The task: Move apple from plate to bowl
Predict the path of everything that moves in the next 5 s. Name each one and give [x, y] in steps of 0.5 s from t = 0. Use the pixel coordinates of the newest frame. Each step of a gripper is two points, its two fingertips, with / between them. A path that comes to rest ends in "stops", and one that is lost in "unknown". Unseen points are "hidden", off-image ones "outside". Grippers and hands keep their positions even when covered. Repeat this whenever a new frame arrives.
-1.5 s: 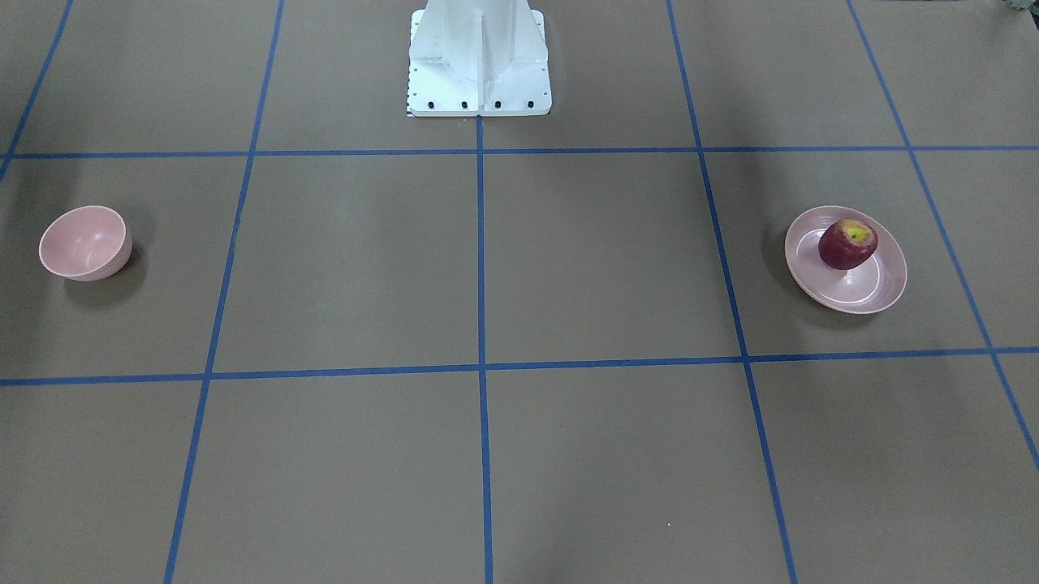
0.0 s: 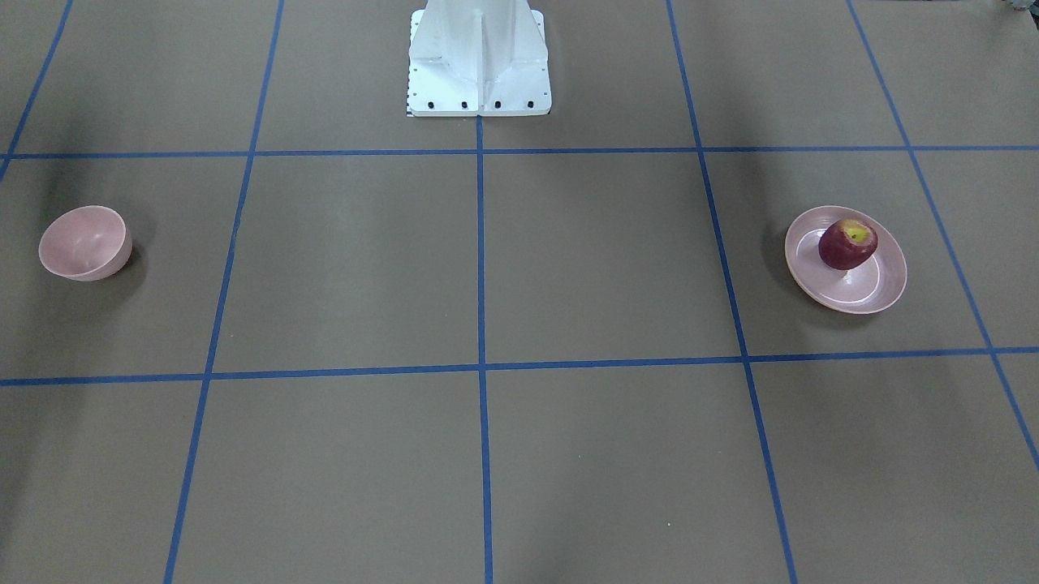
small pink bowl: [84, 243] [87, 243] [89, 243] [91, 243] [218, 256] [350, 269] [459, 279] [471, 278] [483, 278] stops
robot's right gripper: outside [44, 236]/outside [62, 242]/[15, 251] [61, 250]/[56, 250] [103, 251]/[101, 251] [282, 272]/[280, 272] [439, 277]/[437, 277] [457, 273]/[455, 272] [463, 275]/[444, 273] [433, 295]/[372, 288] [230, 342]/[157, 343]

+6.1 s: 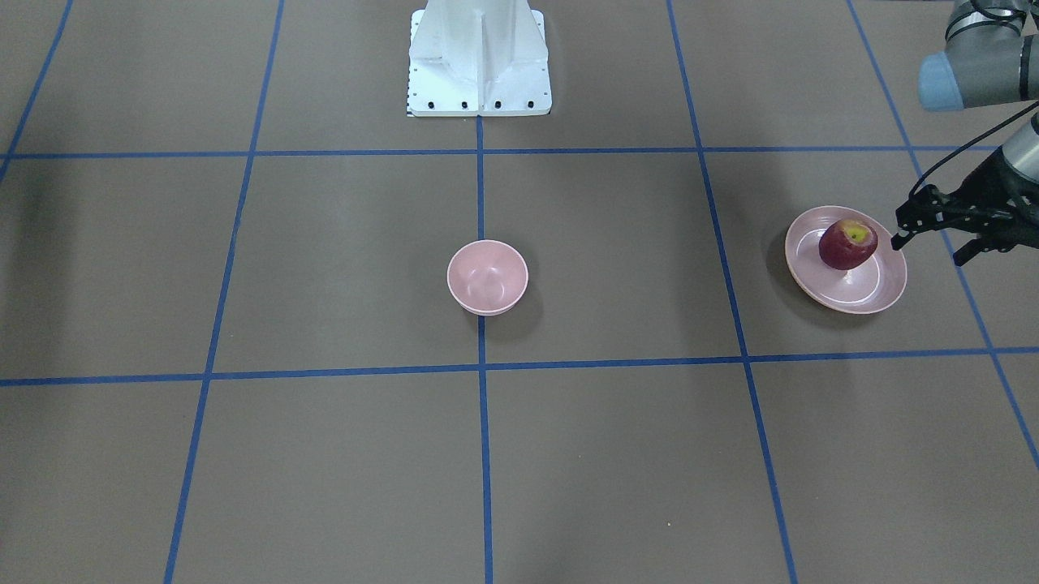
red apple: [847, 243] [847, 243] [847, 244] [847, 244] [847, 245] [791, 254] [724, 264] [627, 266] [526, 267] [494, 272] [491, 279]
robot's left gripper: [956, 262]/[897, 248] [907, 263]/[850, 249] [885, 256]/[831, 241] [873, 253]/[821, 238] [866, 253]/[821, 241] [853, 255]/[807, 242] [756, 264]/[706, 257] [610, 257]/[560, 256] [528, 261]/[478, 263] [513, 265]/[465, 267] [514, 274]/[459, 275]

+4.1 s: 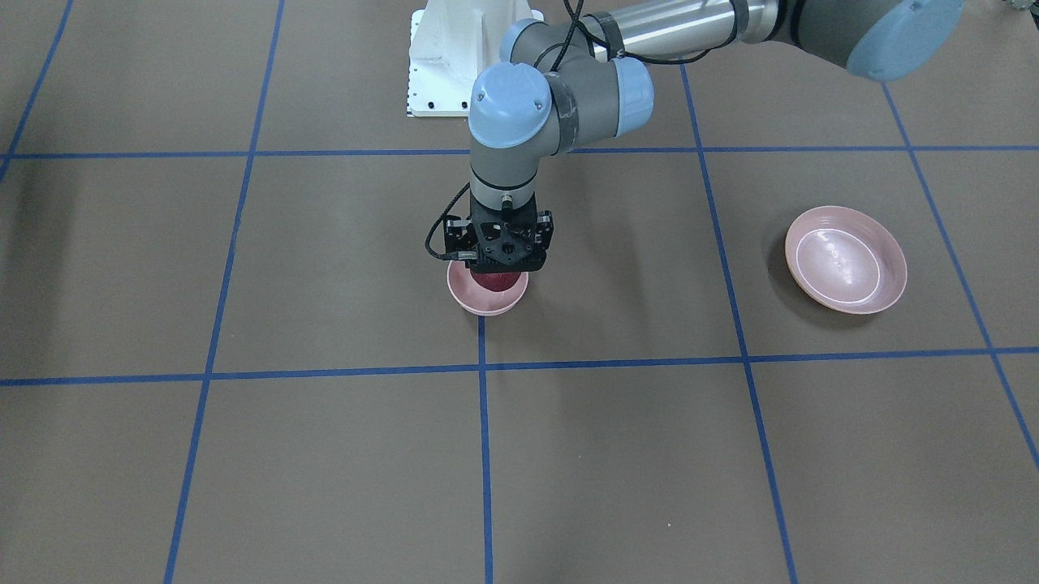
robot's left gripper: [521, 262]/[472, 264] [512, 268]/[463, 270] [514, 273]/[458, 275] [531, 271]/[472, 270] [651, 276]/[589, 269] [887, 298]/[817, 284] outside outside outside stops

